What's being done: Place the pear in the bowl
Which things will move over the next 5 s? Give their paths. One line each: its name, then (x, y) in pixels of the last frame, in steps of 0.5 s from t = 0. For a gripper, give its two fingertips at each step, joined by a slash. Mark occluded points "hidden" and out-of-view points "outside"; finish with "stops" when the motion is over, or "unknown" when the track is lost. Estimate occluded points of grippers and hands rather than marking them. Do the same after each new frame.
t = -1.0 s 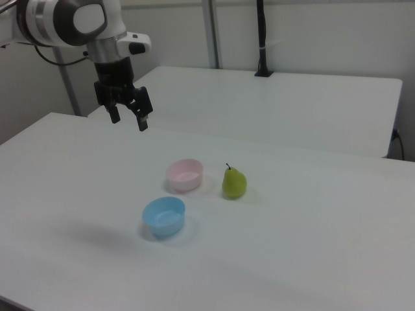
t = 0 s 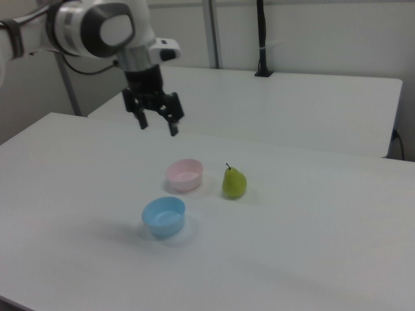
green pear: (234, 183) (234, 183) (234, 183) (234, 183) (237, 180) (239, 176) (238, 164) (230, 141) (203, 148) (181, 155) (181, 165)
gripper: (174, 134)/(146, 128) (215, 150)/(189, 144) (235, 167)/(210, 162) (245, 179)/(221, 174) (250, 187)/(227, 182) (250, 189)/(230, 185) (254, 167)/(234, 163) (240, 146)/(220, 142) (195, 150)/(178, 145) (190, 164)/(174, 159) (190, 170)/(174, 166)

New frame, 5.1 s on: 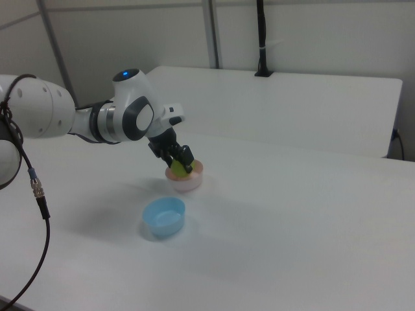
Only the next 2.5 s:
gripper: (190, 171)/(174, 167) (192, 171)/(174, 167) (191, 157)/(170, 152) (176, 138)/(155, 134) (146, 134)/(125, 125) (139, 134)/(115, 127)

